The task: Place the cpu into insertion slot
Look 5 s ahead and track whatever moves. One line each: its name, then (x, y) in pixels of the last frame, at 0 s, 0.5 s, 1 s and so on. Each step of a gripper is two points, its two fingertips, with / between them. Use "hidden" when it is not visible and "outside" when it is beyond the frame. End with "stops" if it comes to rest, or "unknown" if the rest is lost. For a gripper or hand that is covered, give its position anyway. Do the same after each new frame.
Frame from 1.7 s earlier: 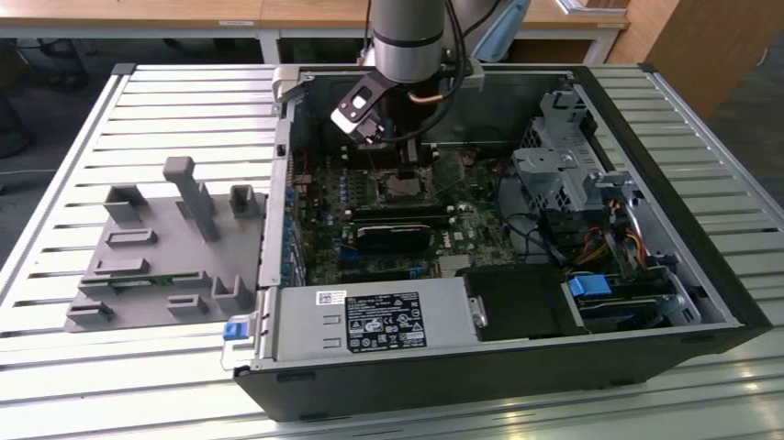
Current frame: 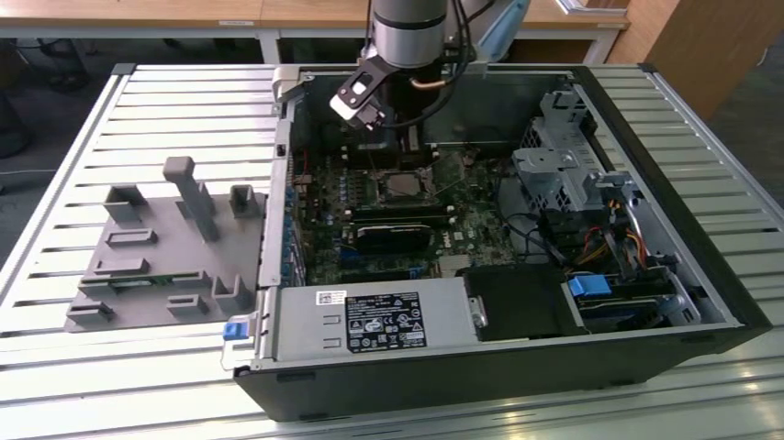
gripper: (407, 178)/(407, 177) (407, 173)/(407, 172) (407, 166)/(407, 166) (408, 165)/(408, 164) (409, 168)/(408, 168) (417, 169)/(417, 168) (420, 169)/(420, 168) (429, 169)/(429, 168) (435, 170)/(435, 169) (439, 170)/(439, 170) (442, 171)/(442, 170)

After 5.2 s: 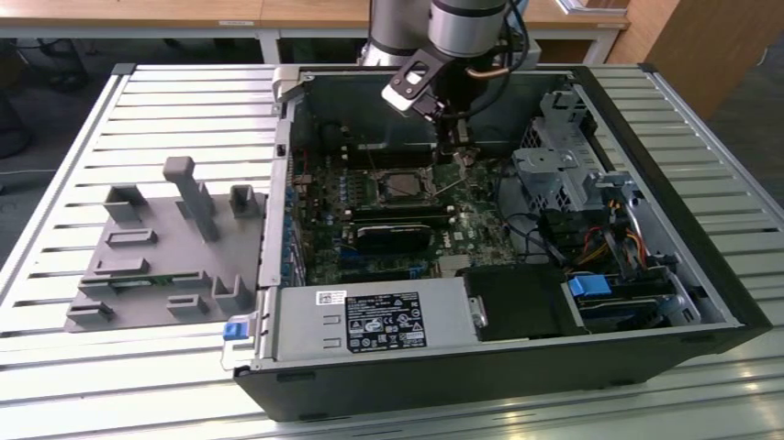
gripper: (442, 171)/(442, 170) (444, 171)/(444, 170) (449, 171)/(448, 170) (453, 170)/(453, 170) (456, 169)/(456, 169) (458, 169)/(458, 168) (461, 169)/(461, 168) (464, 168)/(464, 168) (467, 168)/(467, 168) stops

